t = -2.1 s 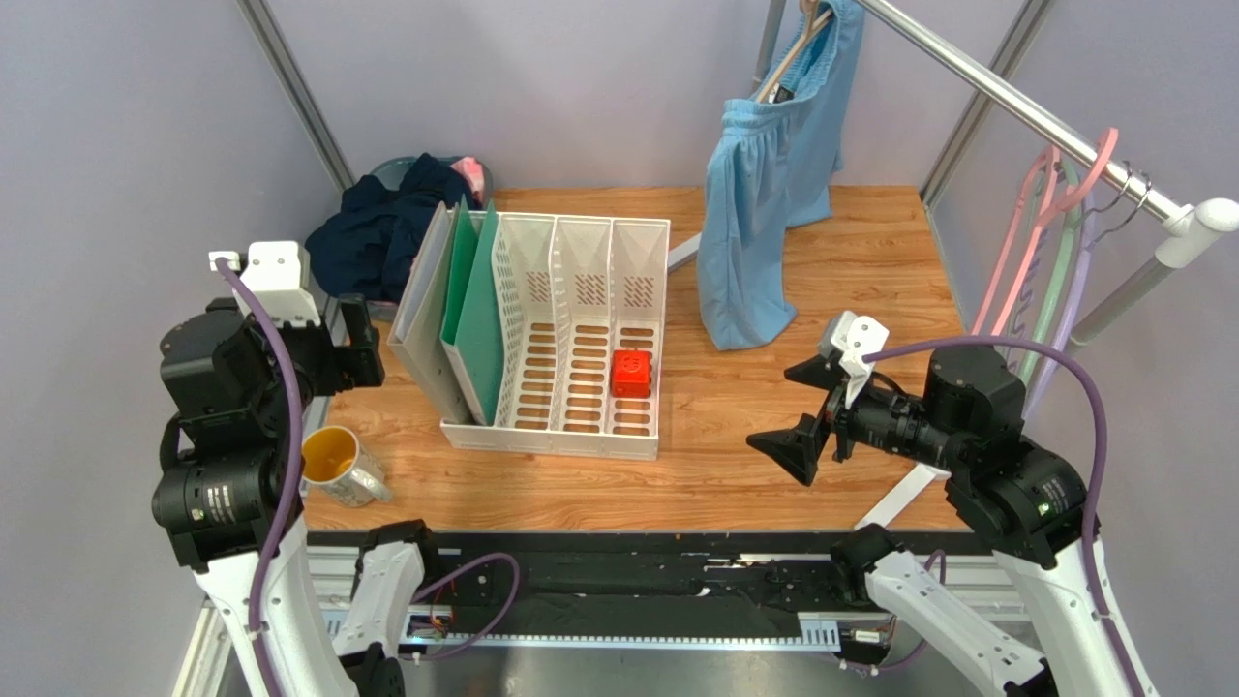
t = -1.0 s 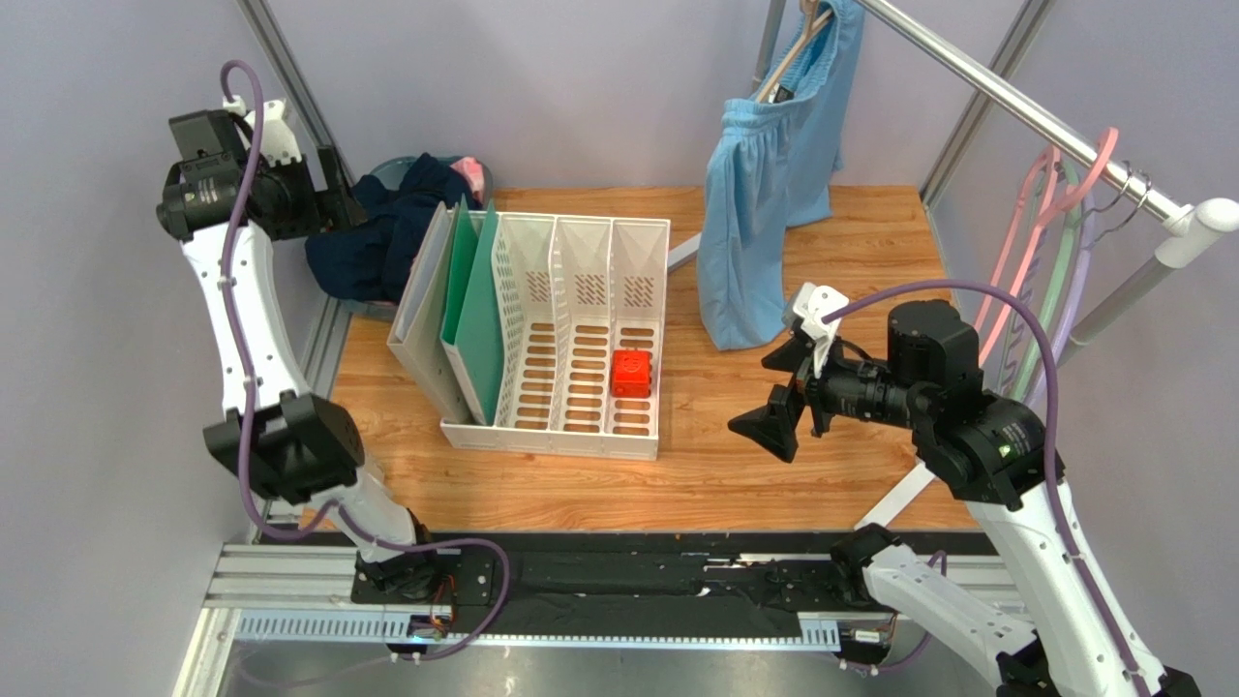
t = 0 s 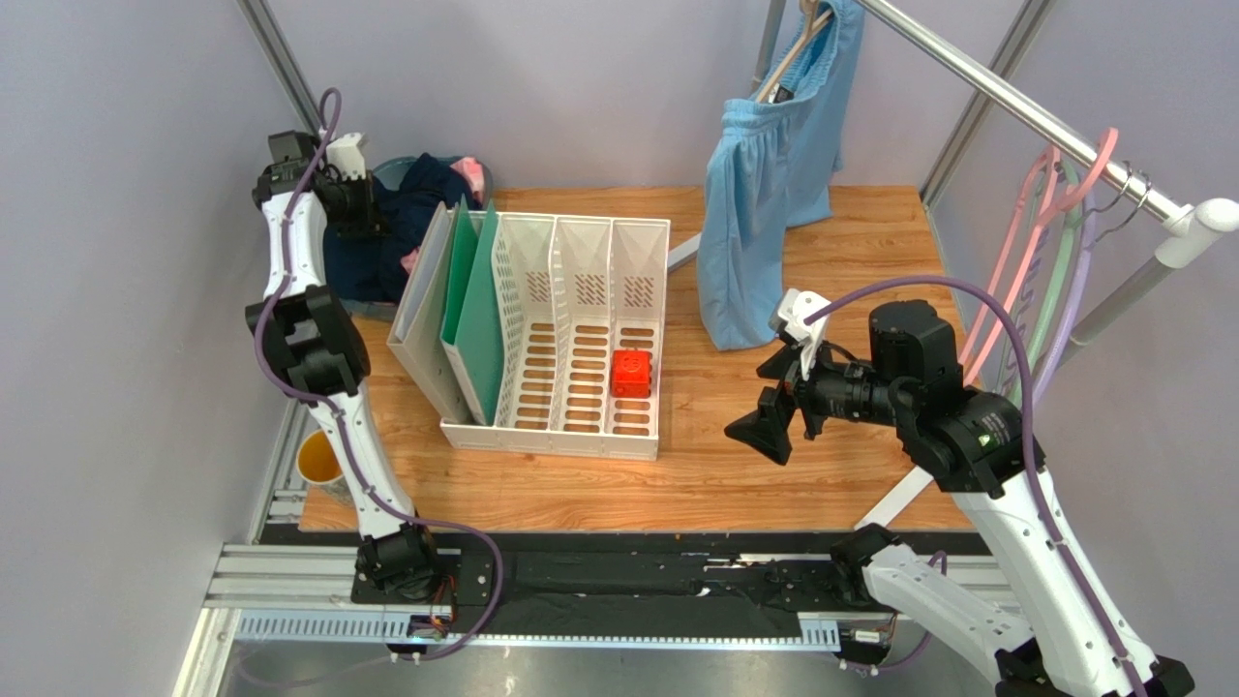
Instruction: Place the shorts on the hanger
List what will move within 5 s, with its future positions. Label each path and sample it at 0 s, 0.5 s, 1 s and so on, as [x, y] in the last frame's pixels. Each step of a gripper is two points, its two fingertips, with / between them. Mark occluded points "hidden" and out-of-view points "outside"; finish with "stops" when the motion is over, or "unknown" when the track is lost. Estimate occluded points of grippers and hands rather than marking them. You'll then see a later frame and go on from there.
navy blue shorts: [387, 230] [387, 230] [387, 230] [387, 230] [385, 222] [380, 202] [382, 177] [376, 128] [406, 86] [587, 301] [642, 393]
robot's left gripper: [389, 230]/[389, 230] [341, 119]/[341, 119] [336, 137]/[374, 143] [373, 231]/[395, 233] [374, 203]/[374, 203] [359, 141]/[359, 141] [348, 93]/[348, 93] [320, 11]/[320, 11] outside [504, 100]/[504, 100] [631, 336]/[631, 336]
robot's right gripper: [727, 428]/[755, 373] [727, 428]/[755, 373] [727, 427]/[755, 372] [725, 428]/[752, 374] [721, 426]/[749, 372] [721, 424]/[749, 370] [721, 424]/[748, 370] [721, 422]/[749, 368] [715, 394]/[745, 335] [737, 361]/[779, 297] [746, 427]/[783, 371]

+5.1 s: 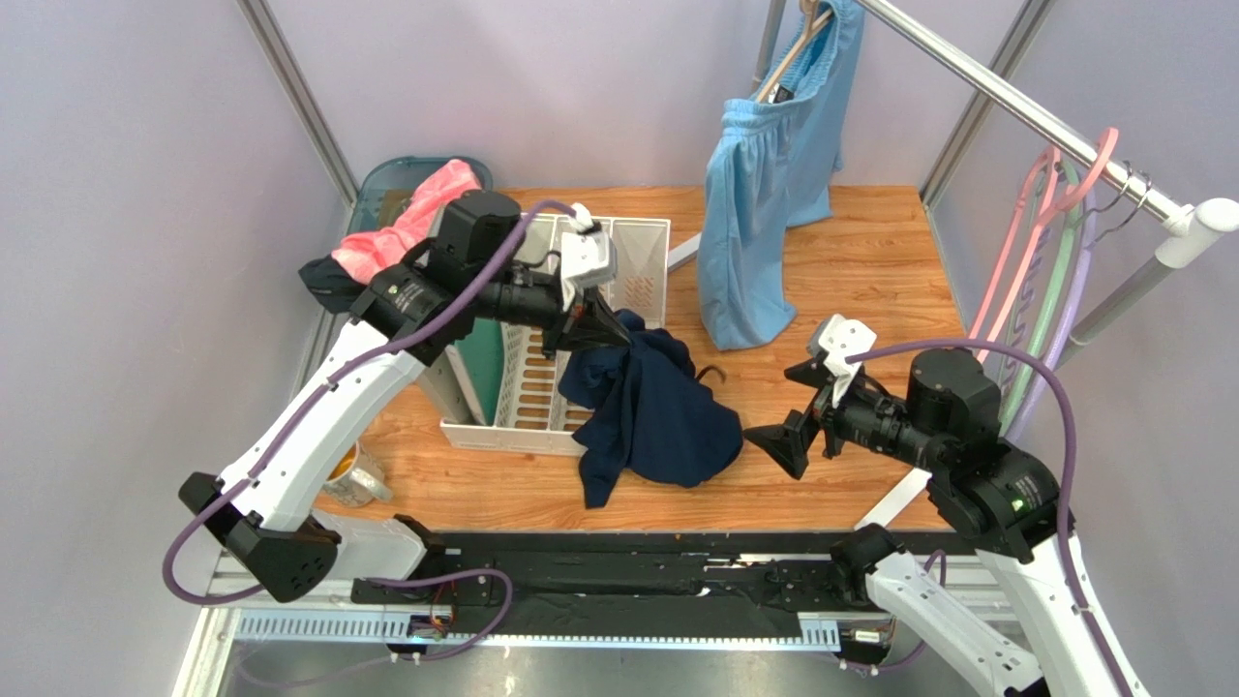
navy blue shorts: [650, 407] [641, 473] [636, 486] [635, 486] [632, 497] [629, 509] [627, 510] [624, 512] [626, 510] [624, 490] [618, 470]
robot's left gripper: [632, 344]/[632, 344] [551, 515]/[542, 528] [619, 402]/[609, 452] [664, 380]/[665, 421] [584, 460]/[584, 460] [538, 506]/[538, 506] [540, 494]/[534, 508] [554, 476]/[538, 520] [561, 506]/[561, 506] [547, 397]/[547, 397] [540, 410]/[537, 440]
robot's right gripper: [745, 429]/[781, 374] [726, 448]/[753, 399] [724, 438]/[750, 403] [733, 425]/[765, 401] [732, 429]/[758, 406] [711, 453]/[727, 420] [690, 476]/[692, 452] [704, 455]/[704, 455] [731, 470]/[731, 470] [727, 401]/[727, 401] [704, 432]/[711, 412]

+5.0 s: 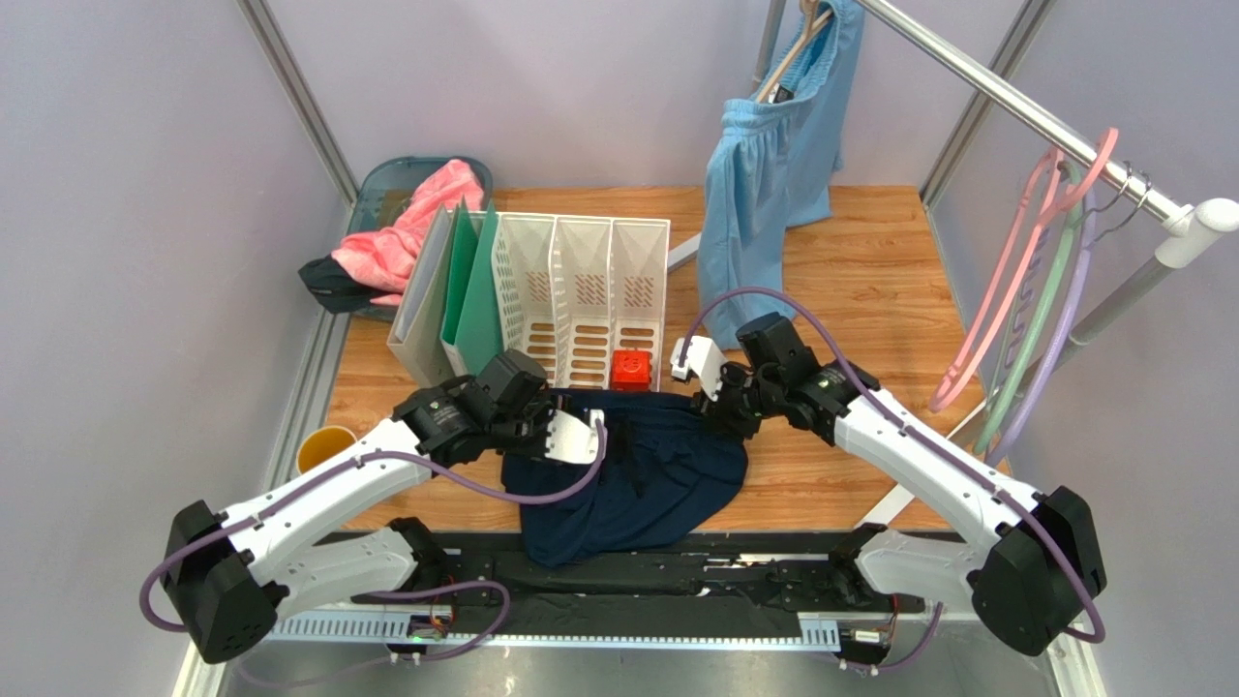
pink plastic hanger: [1014, 265] [1014, 265] [1014, 265] [1014, 265] [1014, 265] [1017, 259] [1017, 228] [980, 204] [915, 190] [819, 198] [737, 205]
robot's left gripper: [540, 410]/[537, 435] [555, 363]/[560, 420] [641, 306]/[658, 371] [826, 336]/[848, 401] [920, 345]/[955, 401] [939, 356]/[961, 388] [927, 311]/[927, 311] [905, 288]/[905, 288] [844, 267]/[844, 267] [737, 298]/[737, 298] [669, 298]/[669, 298]
robot's right gripper: [705, 428]/[710, 415] [713, 407]/[729, 342] [822, 358]/[884, 282] [956, 354]/[1065, 348] [1036, 368]/[1127, 419] [1075, 283]/[1179, 329] [1088, 281]/[1197, 329] [1099, 279]/[1211, 328] [1049, 265]/[1152, 303] [913, 230]/[976, 237] [847, 187]/[879, 201]

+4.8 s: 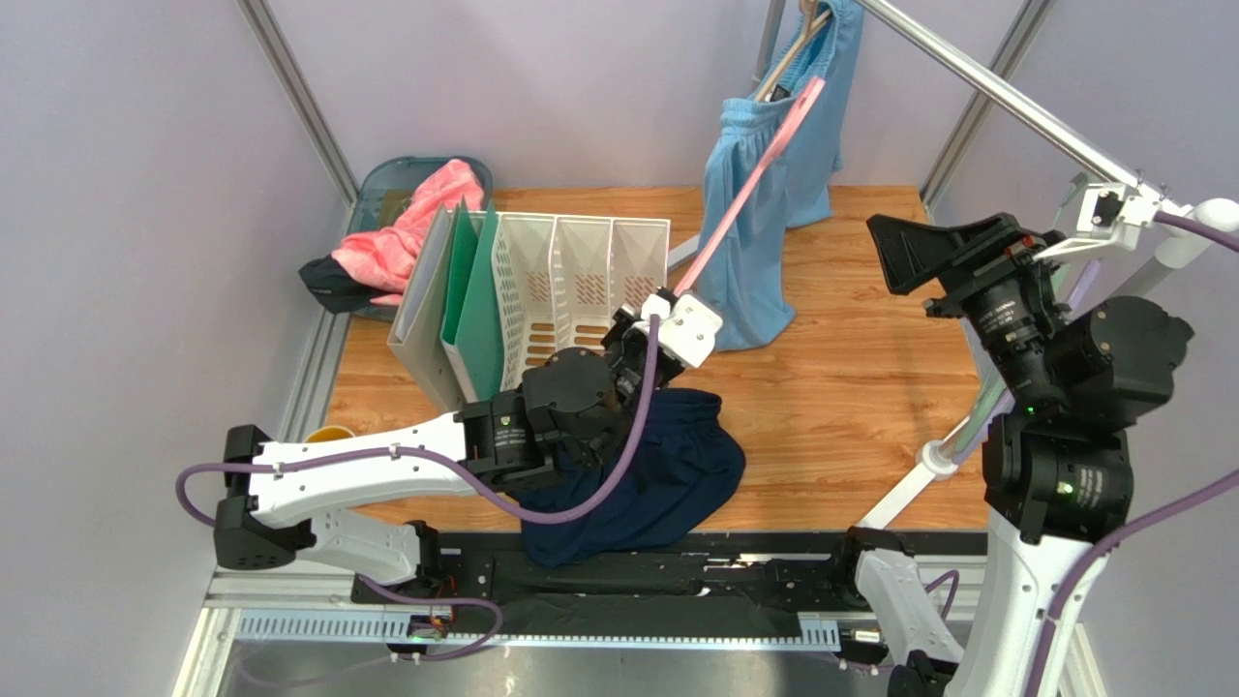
pink plastic hanger: [740, 203] [733, 207] [740, 214] [764, 230] [777, 287] [715, 364] [723, 440] [720, 461] [726, 470] [724, 451] [749, 437]
robot's left gripper: [680, 294]/[680, 294] [667, 292]/[667, 292] [681, 298]/[681, 298] [679, 301]/[703, 332] [630, 376]/[646, 462] [617, 413]/[615, 497] [616, 376]/[607, 456] [607, 459]/[597, 498] [592, 464]/[592, 464] [597, 464]/[597, 464] [586, 382]/[590, 405]
robot's right gripper: [877, 212]/[919, 225] [800, 172]/[833, 178] [813, 150]/[836, 160] [849, 196]/[849, 196] [866, 277]/[866, 277] [784, 306]/[784, 305] [742, 398]/[742, 398] [727, 421]/[727, 420] [730, 460]/[736, 393] [714, 445]/[714, 430] [736, 436]/[736, 435]

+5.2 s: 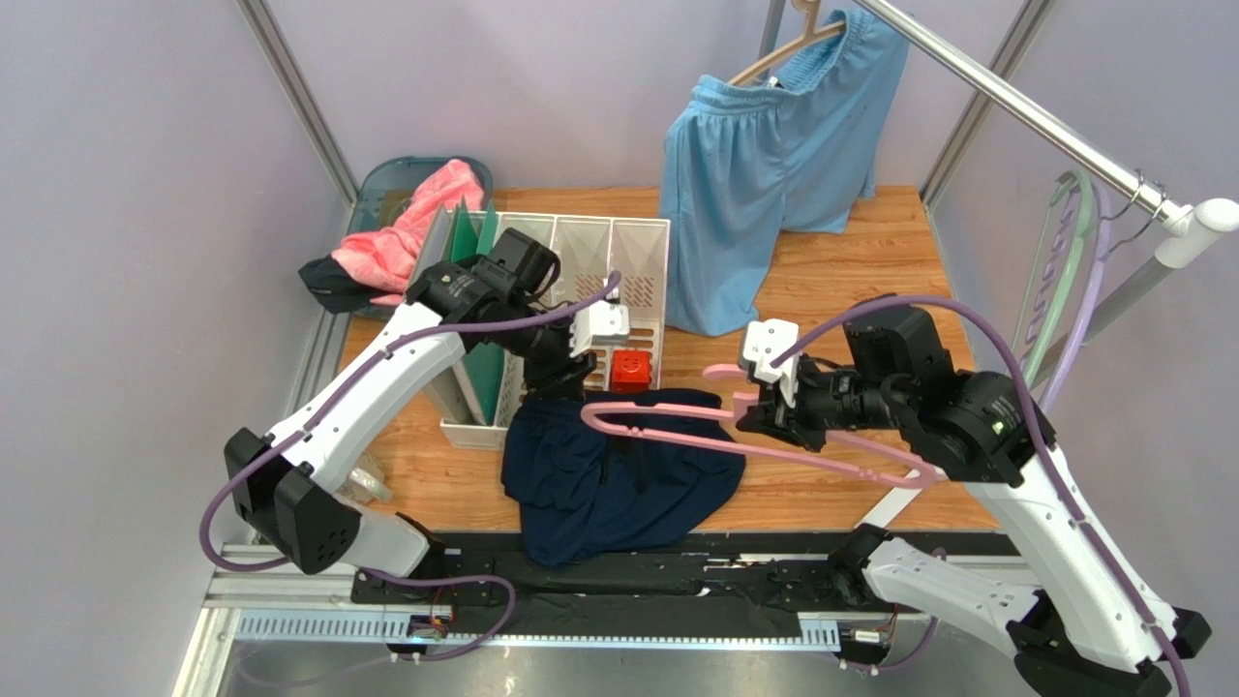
pink plastic hanger: [759, 432] [755, 403] [745, 384] [730, 383] [710, 401] [669, 416] [646, 430] [643, 434] [640, 444] [632, 452] [625, 453]
robot's left gripper: [583, 377]/[583, 400] [577, 396]/[571, 420] [565, 417]/[565, 417] [562, 440]/[562, 440] [565, 451]/[565, 451] [578, 460]/[578, 460] [555, 402]/[557, 445] [593, 419]/[595, 453] [588, 455]/[588, 455] [582, 458]/[582, 458] [577, 463]/[577, 463]
robot's right gripper: [739, 419]/[740, 419] [746, 385]/[746, 385] [730, 374]/[730, 373] [715, 377]/[715, 376] [696, 392]/[696, 392] [645, 416]/[645, 415] [633, 431]/[633, 430] [628, 426]/[628, 425] [645, 429]/[643, 382] [661, 408]/[674, 385] [675, 452]/[698, 432]

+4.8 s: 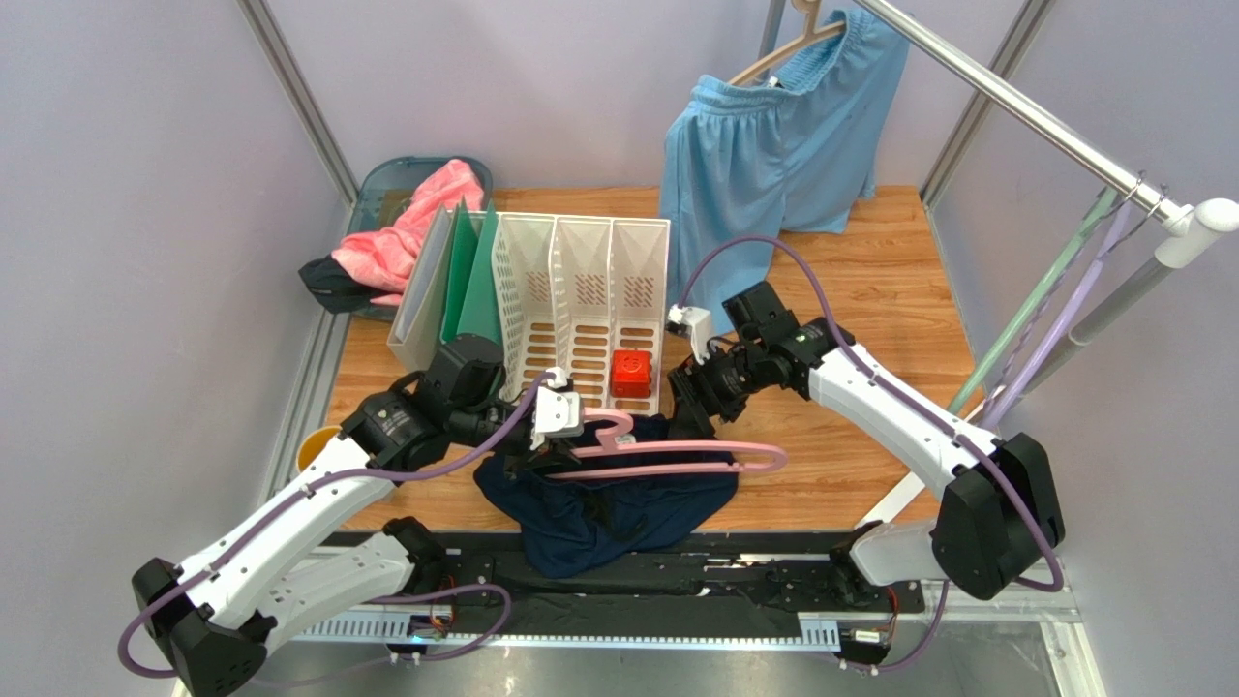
navy blue shorts: [606, 492] [604, 492] [596, 486] [592, 484] [592, 480] [608, 484] [645, 483] [655, 486] [676, 474] [709, 469] [716, 469]
pink plastic hanger: [629, 455] [618, 449] [590, 440] [580, 433] [590, 426] [616, 435] [650, 433] [659, 431] [680, 412] [732, 414] [745, 420]
robot's left gripper: [579, 460]/[579, 460] [572, 459]/[572, 459] [542, 445]/[542, 445] [523, 443]/[523, 443] [558, 439]/[558, 439] [572, 439]/[572, 439] [604, 433]/[604, 433] [611, 434]/[611, 434] [582, 407]/[582, 424] [530, 378]/[540, 420] [551, 399]/[551, 399]
robot's right gripper: [671, 441]/[691, 420] [689, 447]/[691, 446] [715, 422]/[715, 422] [730, 421]/[730, 421] [723, 413]/[723, 413] [730, 429]/[747, 392] [710, 448]/[710, 404] [668, 435]/[668, 425] [690, 419]/[690, 419] [740, 417]/[740, 417] [757, 424]/[757, 423]

